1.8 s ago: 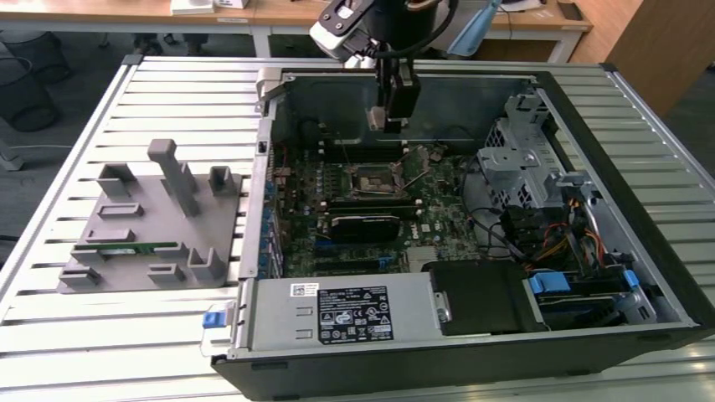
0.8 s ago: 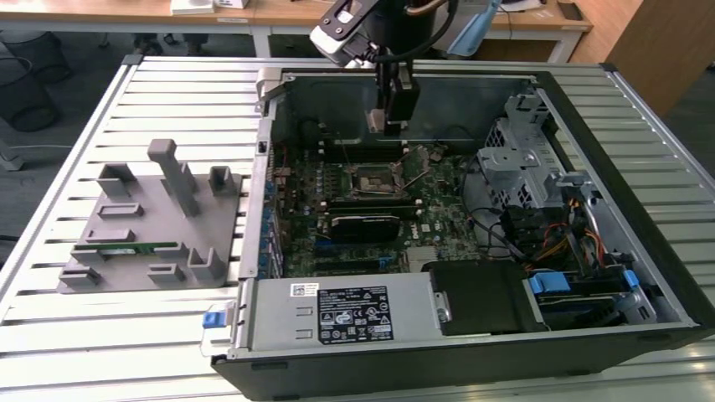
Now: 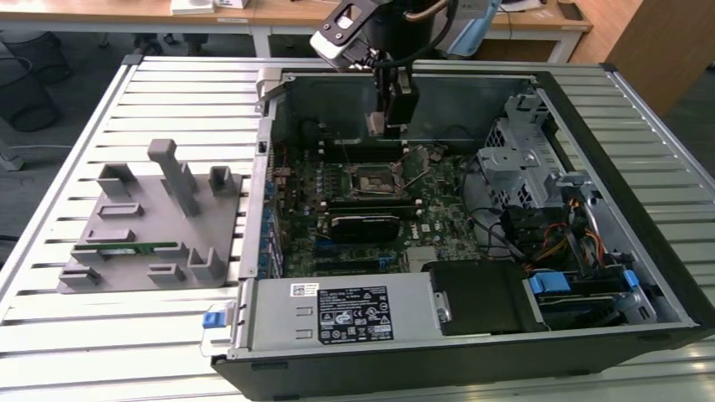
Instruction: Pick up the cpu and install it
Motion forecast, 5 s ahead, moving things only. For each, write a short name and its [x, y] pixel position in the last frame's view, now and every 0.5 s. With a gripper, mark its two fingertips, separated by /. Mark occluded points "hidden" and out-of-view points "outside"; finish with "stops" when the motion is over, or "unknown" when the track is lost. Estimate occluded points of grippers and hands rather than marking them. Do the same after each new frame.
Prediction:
square silver CPU: [384, 123] [384, 126] [383, 130] [383, 132] [382, 135] [382, 137] [382, 139] [381, 141] [380, 145] [379, 149] [379, 152]
gripper: [389, 141]/[384, 119] [389, 144]/[383, 122] [388, 148]/[382, 126] [388, 150]/[382, 128] [387, 152]/[382, 130] [387, 154]/[381, 132] [386, 155]/[381, 133] [385, 158]/[380, 137] [385, 162]/[379, 141] [384, 167]/[379, 145] [384, 169]/[379, 147]

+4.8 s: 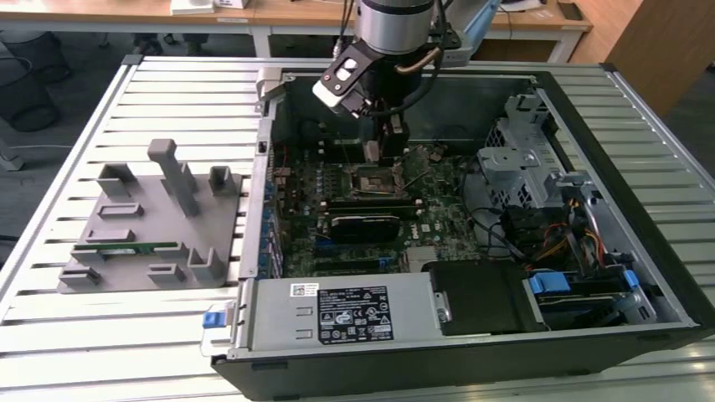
square silver CPU: [379, 152] [379, 153] [379, 155] [378, 156] [378, 158] [378, 159] [377, 161] [377, 163] [377, 166] stops
gripper: [384, 168]/[379, 147] [383, 169]/[379, 148] [383, 171]/[378, 149] [383, 172]/[378, 151] [383, 173]/[378, 152] [383, 175]/[378, 154] [382, 179]/[377, 158] [381, 182]/[377, 161] [380, 183]/[376, 162] stops

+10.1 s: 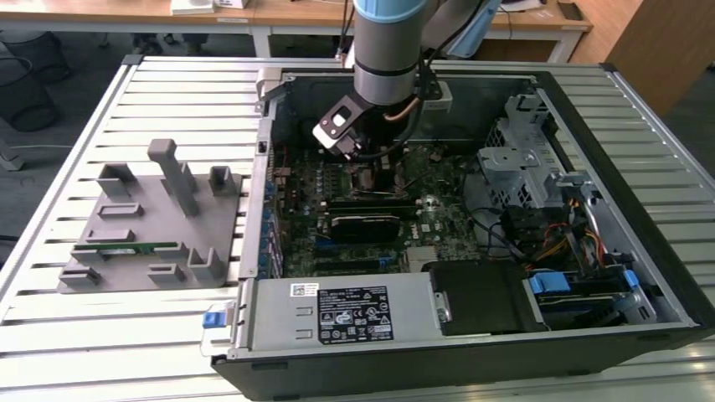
gripper: [376, 195]/[373, 172] [377, 195]/[373, 172] [377, 194]/[374, 174] [377, 194]/[374, 173] [377, 195]/[373, 171] [377, 192]/[374, 169] [377, 187]/[374, 169] [377, 181]/[375, 171] [376, 174]/[376, 173] stops

